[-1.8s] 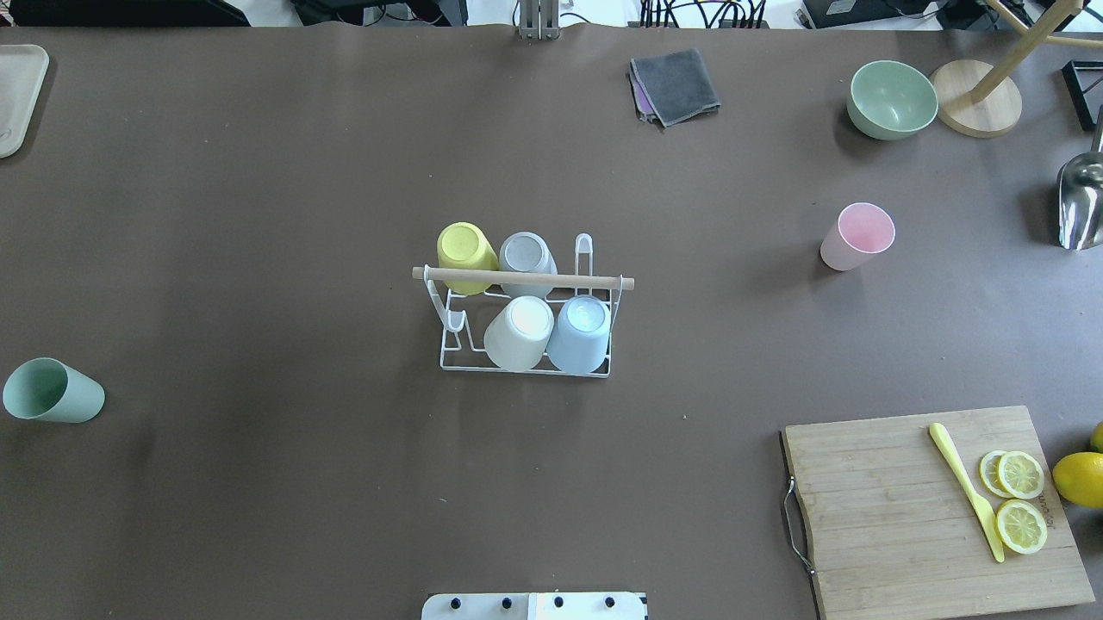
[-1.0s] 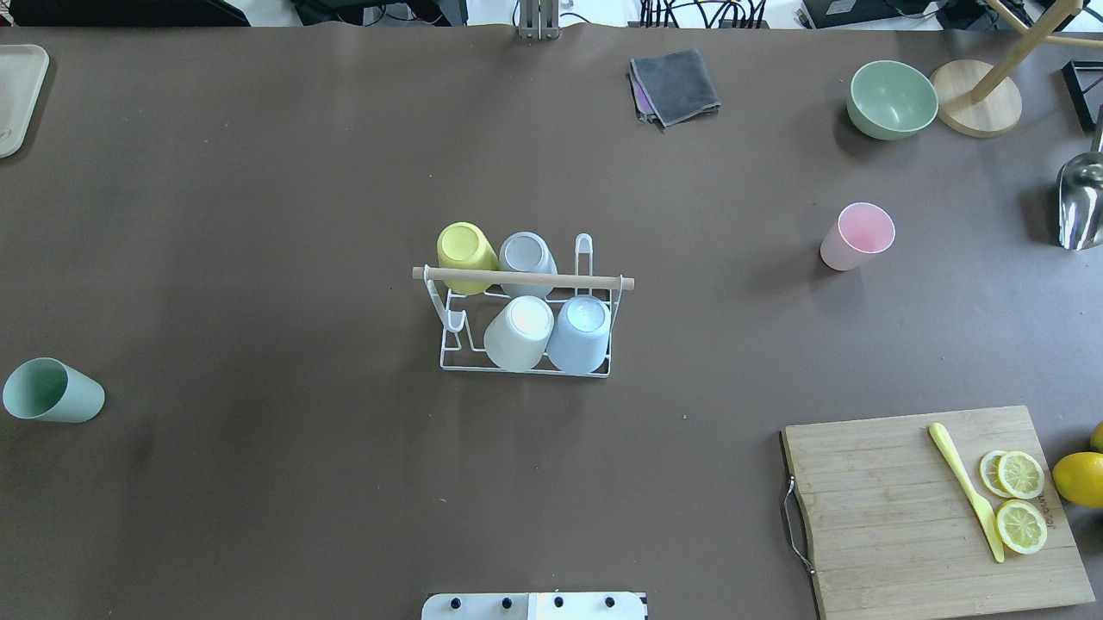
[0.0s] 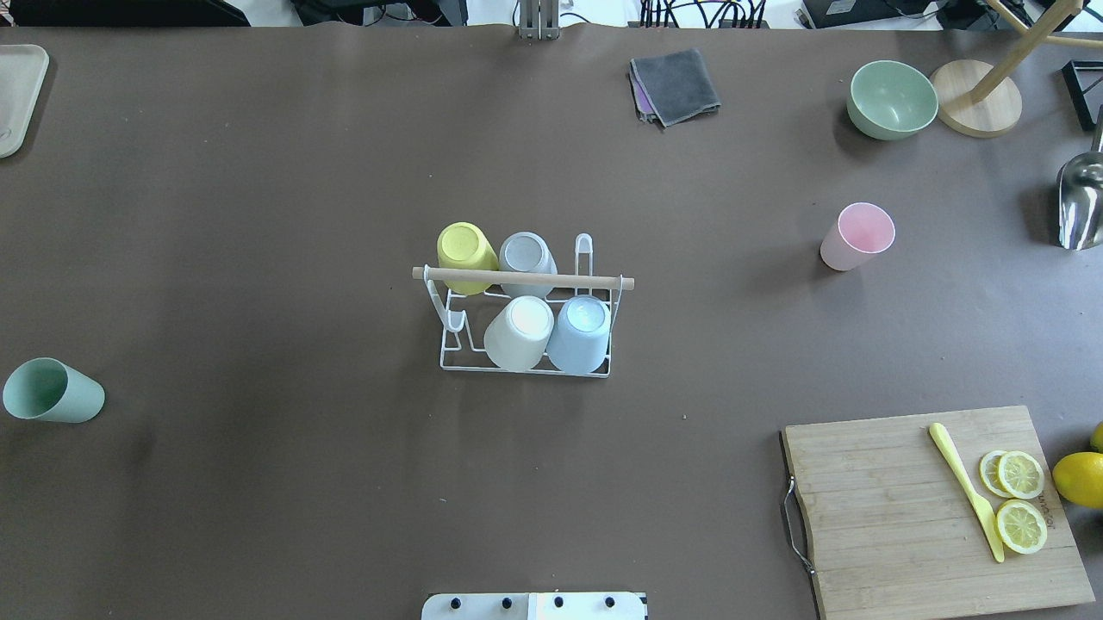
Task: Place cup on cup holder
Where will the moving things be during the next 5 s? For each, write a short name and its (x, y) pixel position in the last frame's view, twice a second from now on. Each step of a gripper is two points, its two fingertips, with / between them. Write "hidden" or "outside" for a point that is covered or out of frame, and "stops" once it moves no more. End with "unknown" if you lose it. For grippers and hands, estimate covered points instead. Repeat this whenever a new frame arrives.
robot's left gripper: outside outside outside outside outside outside outside outside/(50, 284) (16, 290)/(75, 308) (22, 303)/(82, 321) (36, 313)/(96, 332)
robot's right gripper: outside outside outside outside outside outside (1010, 132)/(1078, 128) (938, 97)/(1004, 96) (874, 84)/(936, 86) (837, 106)/(894, 104) (810, 139)/(866, 133)

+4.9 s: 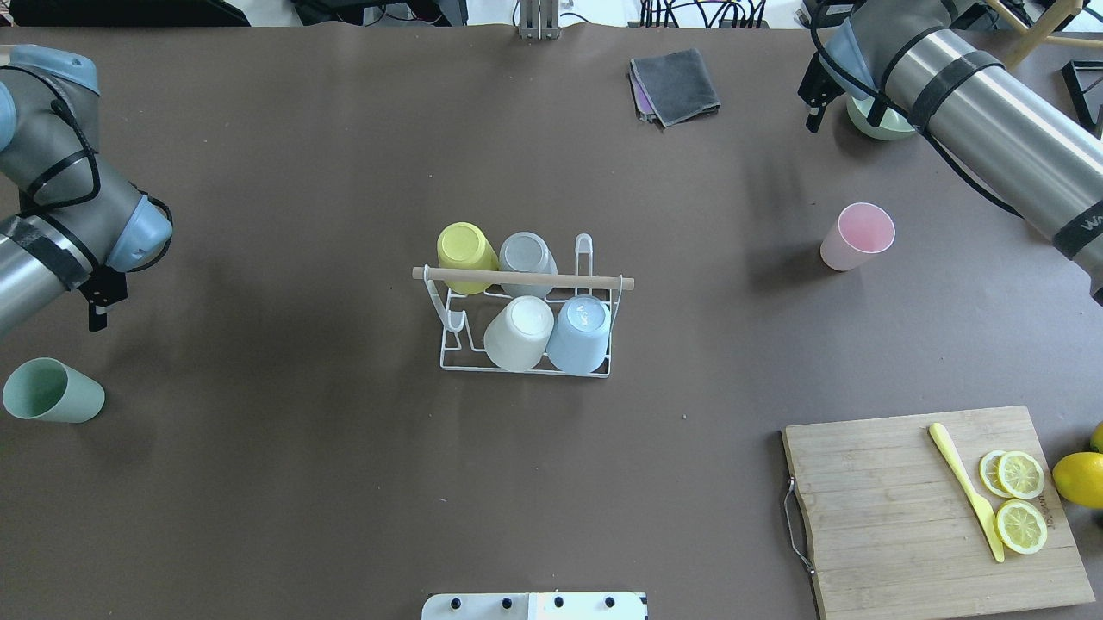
robot's left gripper: (34, 310)/(94, 329) (50, 322)/(106, 349) (48, 324)/(101, 357) (43, 337)/(96, 369) (39, 345)/(91, 376) (36, 352)/(87, 383) (35, 361)/(85, 393) (33, 368)/(83, 399) (31, 374)/(82, 404) (31, 384)/(82, 414) (32, 384)/(84, 414)
robot's right gripper: (813, 134)/(868, 128) (813, 172)/(864, 158) (829, 185)/(878, 167) (813, 184)/(863, 167) (807, 206)/(858, 188) (805, 222)/(852, 200) (808, 229)/(854, 205) (815, 239)/(860, 215) (814, 249)/(858, 225) stops

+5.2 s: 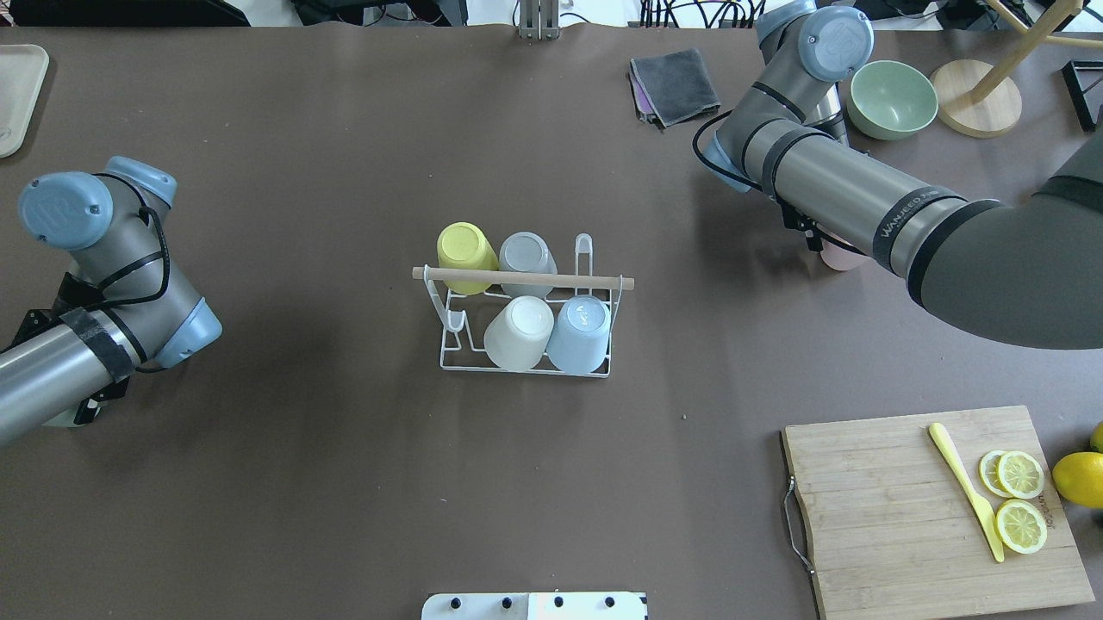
mint green cup: (53, 391) hidden hidden hidden hidden (155, 281) (174, 260) (217, 218) (291, 228) (330, 279) (374, 300)
robot's left gripper: (23, 392)/(75, 422) (4, 406)/(56, 436) (6, 415)/(46, 439) (1, 383)/(42, 408) (36, 346)/(81, 370) (110, 312)/(157, 328) (171, 265)/(211, 279) (221, 212)/(259, 234) (293, 216)/(334, 241) (330, 253)/(377, 285) (369, 281)/(418, 312)
robot's right gripper: (819, 252)/(863, 227) (823, 252)/(867, 227) (825, 256)/(868, 231) (826, 260)/(870, 234) (827, 263)/(871, 236) (827, 267)/(870, 239) (829, 268)/(869, 241) (834, 262)/(866, 240) (829, 230)/(863, 209) (848, 129)/(886, 108) (871, 59)/(911, 36)

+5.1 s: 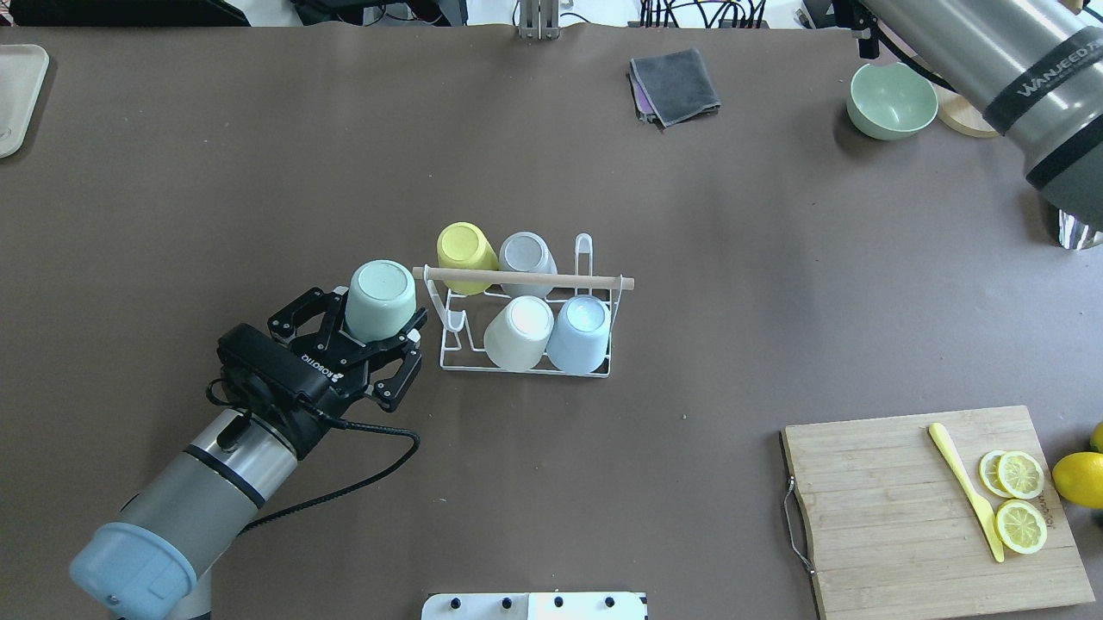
mint green cup: (381, 303) (409, 289) (428, 283) (437, 285) (445, 289) (448, 300) (456, 325) stops
pink cup: hidden (905, 83) (905, 132) (881, 133) (840, 102) (789, 93) (739, 106) (691, 125) (650, 137) (629, 144) (601, 157)
robot's left gripper: (376, 279)/(424, 310) (404, 267)/(453, 296) (419, 262)/(468, 289) (426, 267)/(475, 291) (434, 272)/(482, 294) (433, 271)/(482, 293) (416, 269)/(485, 299) (410, 255)/(481, 285) (348, 201)/(421, 244) (278, 132)/(346, 174) (136, 125)/(208, 149)
robot's right gripper: (873, 61)/(912, 38) (878, 106)/(916, 82) (870, 152)/(907, 128) (845, 149)/(879, 124) (800, 112)/(832, 85) (754, 97)/(783, 64) (709, 113)/(736, 81) (665, 123)/(689, 97) (614, 119)/(635, 95) (603, 133)/(621, 105) (574, 155)/(595, 121)

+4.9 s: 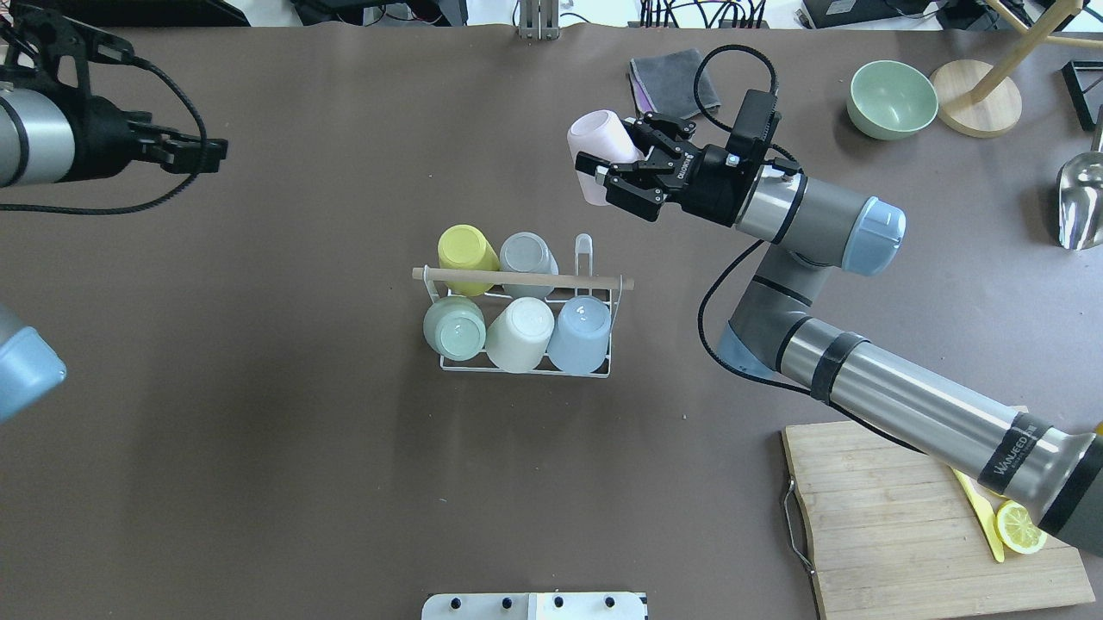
pink cup: (603, 157) (585, 165) (574, 189) (579, 203) (584, 204) (585, 202) (581, 211) (580, 219) (582, 227) stops
robot's left gripper: (156, 121)/(226, 148) outside/(49, 163) outside outside outside outside outside outside outside stops
robot's right gripper: (577, 155)/(598, 121) (556, 167)/(579, 130) (545, 191)/(567, 154) (550, 210)/(570, 171) (556, 205)/(576, 166) (557, 204)/(576, 165) (551, 213)/(570, 174) (551, 227)/(569, 187) (554, 232)/(572, 193) stops

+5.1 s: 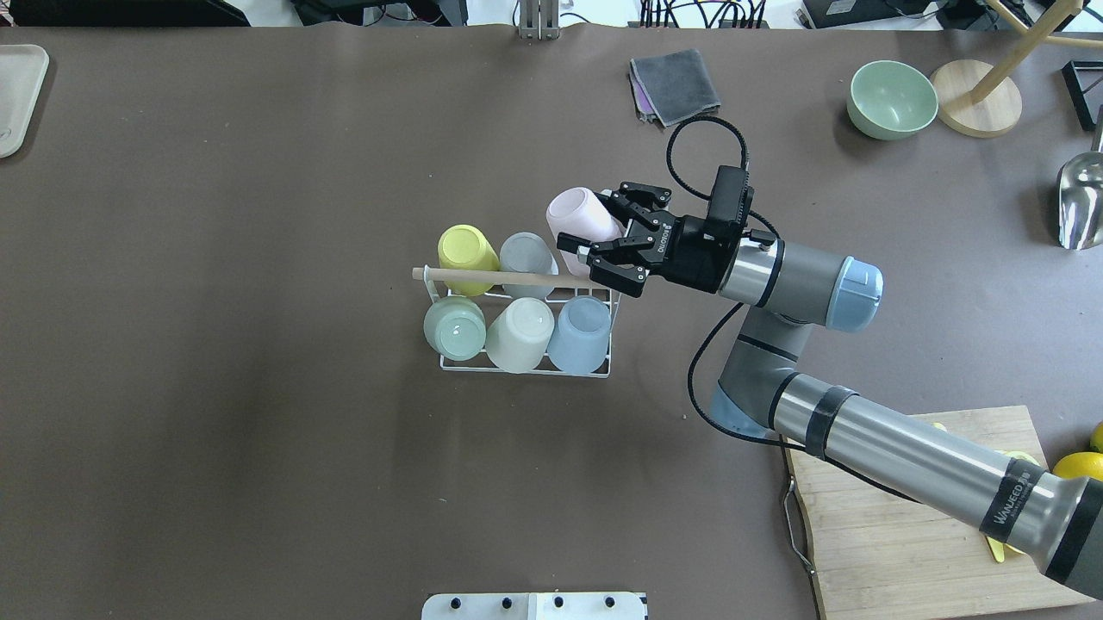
pink cup: (584, 231) (585, 251) (585, 264) stops
robot's right gripper: (557, 235)/(575, 196) (564, 236)/(580, 196) (570, 245)/(592, 191) (574, 219)/(598, 166) (606, 107)/(640, 56) (643, 45)/(690, 9) (733, 60)/(792, 37) (847, 107)/(916, 92) (992, 144)/(1067, 137) outside outside

